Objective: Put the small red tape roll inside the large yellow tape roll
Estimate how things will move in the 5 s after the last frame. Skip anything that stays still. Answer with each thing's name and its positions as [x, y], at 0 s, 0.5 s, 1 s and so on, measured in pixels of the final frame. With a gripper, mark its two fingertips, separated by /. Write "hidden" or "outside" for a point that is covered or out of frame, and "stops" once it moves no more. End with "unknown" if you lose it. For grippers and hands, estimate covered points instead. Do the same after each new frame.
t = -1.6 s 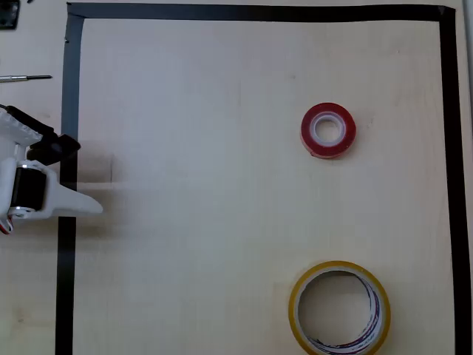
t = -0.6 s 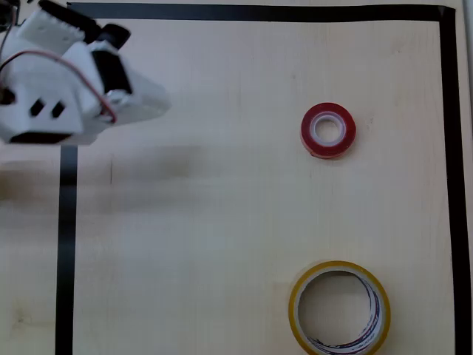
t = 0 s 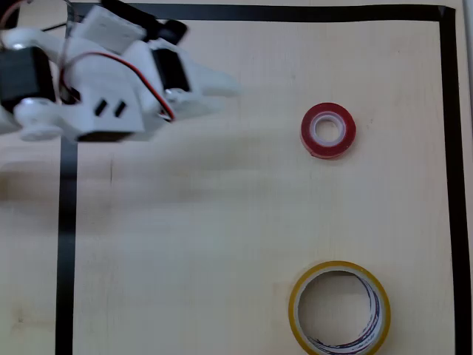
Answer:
small red tape roll: [328, 131] [328, 131] [328, 131] [328, 131] [328, 131] [321, 133] [302, 137] [280, 147] [258, 156] stops
gripper: [226, 104]/[239, 95] [256, 119]/[280, 104] [298, 119]/[322, 106] [325, 116]/[348, 104] [327, 120]/[351, 110] [306, 137]/[330, 128] [282, 143]/[305, 136] [255, 159]/[279, 154] [248, 143]/[273, 134] [225, 144]/[250, 136] [222, 158]/[247, 151]

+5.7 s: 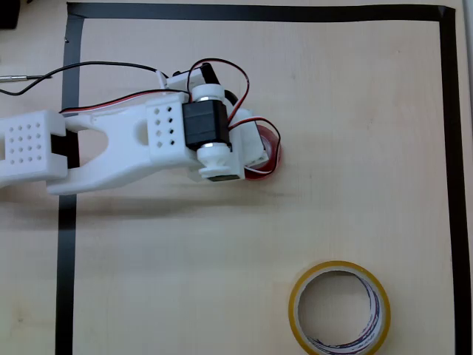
small red tape roll: [256, 152] [274, 166] [322, 208] [343, 261] [344, 302] [340, 312] [335, 312] [327, 315] stops
gripper: [232, 163]/[241, 160] [247, 175]/[256, 172] [299, 210]/[309, 207] [330, 264]/[340, 262] [323, 315]/[332, 315] [317, 311]/[327, 311] [320, 312]/[337, 312] [296, 298]/[313, 299] [240, 250]/[254, 249] [111, 195]/[111, 195] [90, 189]/[90, 189]

